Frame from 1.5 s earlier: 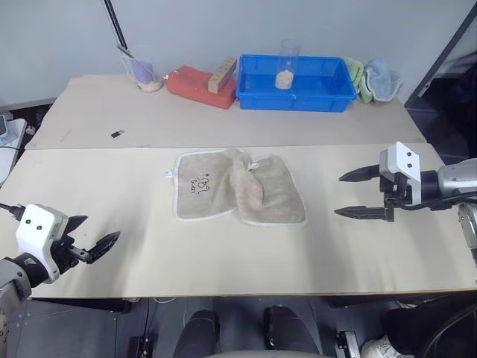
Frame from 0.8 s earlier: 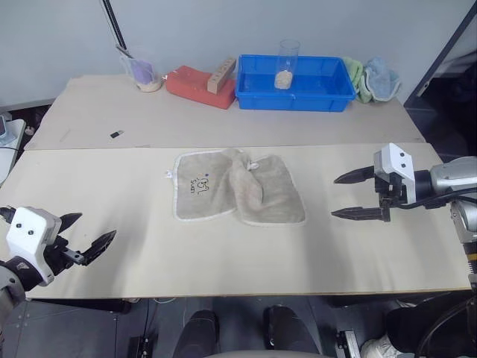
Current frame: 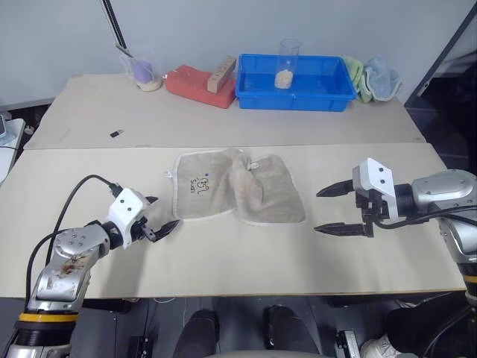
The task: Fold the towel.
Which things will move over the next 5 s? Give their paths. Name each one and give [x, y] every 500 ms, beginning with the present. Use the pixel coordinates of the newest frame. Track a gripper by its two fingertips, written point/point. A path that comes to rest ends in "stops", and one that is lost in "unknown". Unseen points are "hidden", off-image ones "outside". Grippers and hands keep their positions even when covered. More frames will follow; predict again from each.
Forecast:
beige towel: [238, 188] [236, 188] [234, 189] [233, 186] [234, 171] [237, 142] [235, 199] [238, 102] [236, 170] [239, 192] [240, 199]
left gripper: [158, 198]/[180, 220] [164, 204]/[178, 219] [171, 211]/[177, 218] [170, 205]/[172, 207] [154, 154]/[155, 156] [124, 119]/[125, 121] [146, 216]/[146, 219] [119, 63]/[119, 66] [143, 192]/[143, 195] [142, 205]/[143, 207] [146, 188]/[146, 190]
right gripper: [316, 195]/[314, 228] [305, 203]/[303, 228] [294, 211]/[292, 228] [293, 205]/[291, 211] [314, 152]/[313, 156] [338, 108]/[338, 110] [338, 198]/[338, 201] [359, 57]/[359, 60] [343, 172]/[343, 174] [341, 188]/[341, 190] [325, 178]/[324, 180]

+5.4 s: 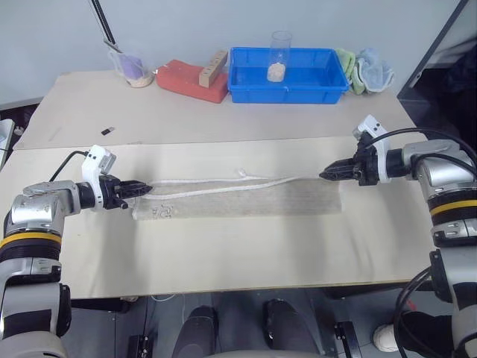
beige towel: [241, 198] [244, 198] [241, 197] [238, 197] [253, 196] [235, 197] [235, 197] [236, 198] [235, 198] [227, 198] [226, 198]
left gripper: [151, 186]/[152, 188] [139, 160]/[157, 180] [193, 184]/[201, 220] [190, 188]/[199, 222] [188, 177]/[196, 216] [179, 180]/[187, 217] [165, 179]/[185, 203] [153, 198]/[167, 202] [152, 214]/[174, 205] [157, 205]/[163, 202] [172, 192]/[175, 191]
right gripper: [320, 174]/[319, 176] [354, 154]/[335, 174] [352, 187]/[327, 196] [341, 194]/[330, 198] [352, 186]/[349, 186] [266, 197]/[264, 199] [268, 185]/[257, 201] [271, 188]/[262, 216] [272, 190]/[270, 223] [274, 183]/[274, 217] [293, 177]/[290, 208]

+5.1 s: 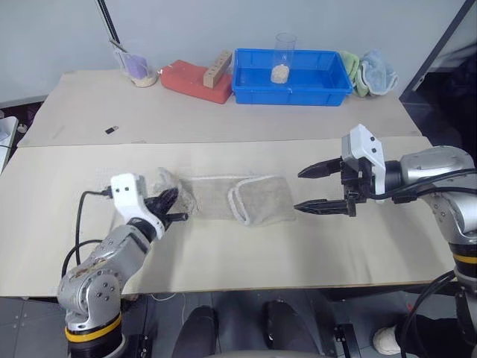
beige towel: [226, 198] [203, 201] [201, 201] [199, 201] [201, 200] [223, 196] [230, 196] [230, 198] [230, 198] [229, 198] [241, 190]
left gripper: [175, 189]/[178, 189] [139, 199]/[142, 198] [131, 207]/[134, 201] [131, 208]/[134, 205] [143, 185]/[146, 186] [222, 183]/[225, 184] [222, 185]/[228, 196] [184, 183]/[195, 210] [168, 183]/[178, 218] [171, 177]/[182, 213] [163, 171]/[177, 206]
right gripper: [297, 175]/[294, 207] [288, 176]/[286, 207] [288, 175]/[285, 206] [282, 173]/[279, 204] [280, 167]/[278, 200] [297, 170]/[293, 202] [291, 173]/[281, 200] [271, 175]/[255, 194] [267, 183]/[247, 194] [258, 192]/[247, 198] [267, 184]/[262, 191]

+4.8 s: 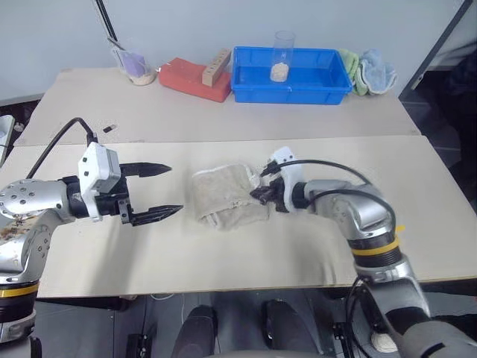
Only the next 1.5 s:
beige towel: [230, 196] [258, 180] [286, 164] [299, 158]
left gripper: [172, 169]/[183, 206] [150, 174]/[166, 207] [129, 179]/[149, 209] [113, 183]/[136, 212]
right gripper: [253, 191]/[250, 193] [288, 174]/[280, 188] [323, 156]/[311, 182] [334, 157]/[323, 189]

